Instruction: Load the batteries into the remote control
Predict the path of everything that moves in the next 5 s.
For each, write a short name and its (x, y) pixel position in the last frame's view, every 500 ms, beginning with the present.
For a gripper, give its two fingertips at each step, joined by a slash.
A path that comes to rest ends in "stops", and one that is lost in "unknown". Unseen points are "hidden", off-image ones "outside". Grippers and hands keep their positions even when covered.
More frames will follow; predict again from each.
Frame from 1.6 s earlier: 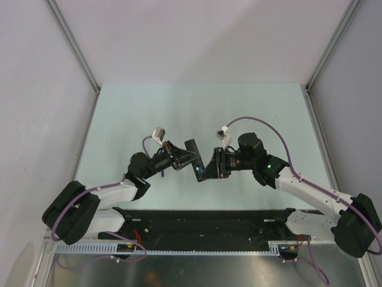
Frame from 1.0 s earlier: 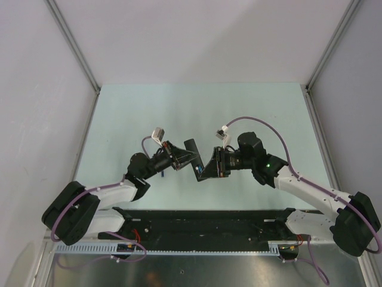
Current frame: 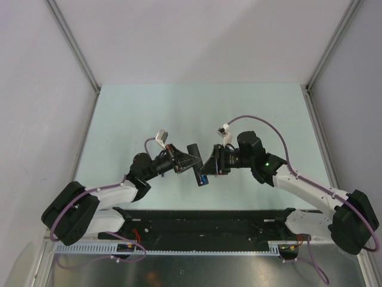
robot's right gripper: (198, 172)/(201, 172) (198, 173)/(199, 173) (197, 172)/(201, 172) (198, 174)/(201, 174) (198, 175)/(199, 175) (197, 174)/(199, 175) (198, 173)/(202, 174) (199, 179)/(203, 179) (199, 180)/(201, 180) (198, 180)/(199, 180) (196, 179)/(199, 179)

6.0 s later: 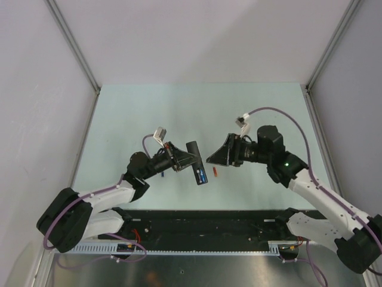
black remote control: (197, 163) (190, 164) (183, 165) (183, 165) (183, 165) (183, 166) (187, 162) (196, 155) (201, 155) stops
robot's left gripper: (200, 156)/(200, 156) (194, 157)/(194, 157) (186, 158)/(186, 158) (185, 158)/(186, 158) (186, 159)/(186, 159) (186, 159)/(186, 159) (188, 155)/(188, 155) (199, 149)/(200, 149) (204, 149)/(205, 149) stops
robot's right gripper: (207, 160)/(214, 160) (233, 157)/(246, 160) (236, 157)/(248, 157) (238, 156)/(249, 156) (239, 155)/(246, 155) (238, 156)/(246, 156) (229, 154)/(237, 154) (223, 171)/(230, 169) (214, 175)/(222, 172) (208, 173)/(216, 170) (208, 172)/(215, 169)

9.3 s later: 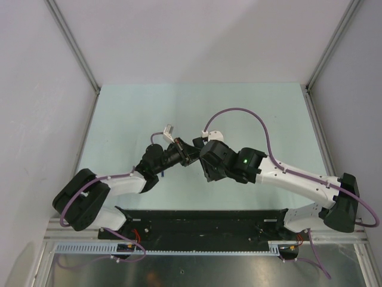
black remote control: (202, 157) (202, 158) (202, 158) (201, 159) (200, 159) (200, 158) (199, 158) (201, 160) (202, 162) (202, 163) (203, 167)
black battery cover: hidden hidden (205, 171) (204, 172) (204, 172) (203, 171) (203, 171) (204, 173) (206, 175) (207, 176) (207, 181)
robot's left gripper: (207, 152)/(207, 151) (208, 152)/(208, 151) (207, 152)/(207, 151) (204, 152)/(204, 152) (204, 152)/(204, 152) (203, 151)/(203, 151) (203, 151)/(203, 151) (204, 154)/(204, 154) (205, 156)/(205, 156) (207, 158)/(207, 158) (206, 160)/(206, 160)
robot's right gripper: (207, 173)/(215, 171) (206, 171)/(218, 168) (214, 156)/(229, 155) (205, 165)/(216, 165) (201, 170)/(208, 170) (200, 170)/(202, 170) (200, 170)/(201, 170) (201, 172)/(202, 172) (202, 173)/(203, 173) stops

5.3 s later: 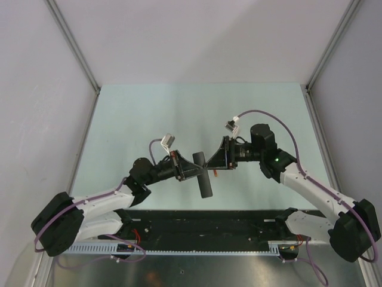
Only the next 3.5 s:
black remote control: (203, 175) (201, 146) (187, 144) (188, 146) (189, 146) (189, 146) (192, 146) (196, 146)
black battery cover: (205, 188) (204, 158) hidden hidden hidden hidden hidden hidden
robot's left gripper: (207, 169)/(207, 169) (203, 141)/(204, 141) (182, 139)/(183, 139) (187, 139)/(189, 139) (184, 136)/(196, 136) (179, 142)/(180, 142) (185, 146)/(186, 146) (186, 145)/(190, 145)
robot's right gripper: (204, 166)/(208, 167) (220, 160)/(227, 161) (235, 163)/(244, 165) (239, 164)/(249, 166) (242, 165)/(253, 166) stops

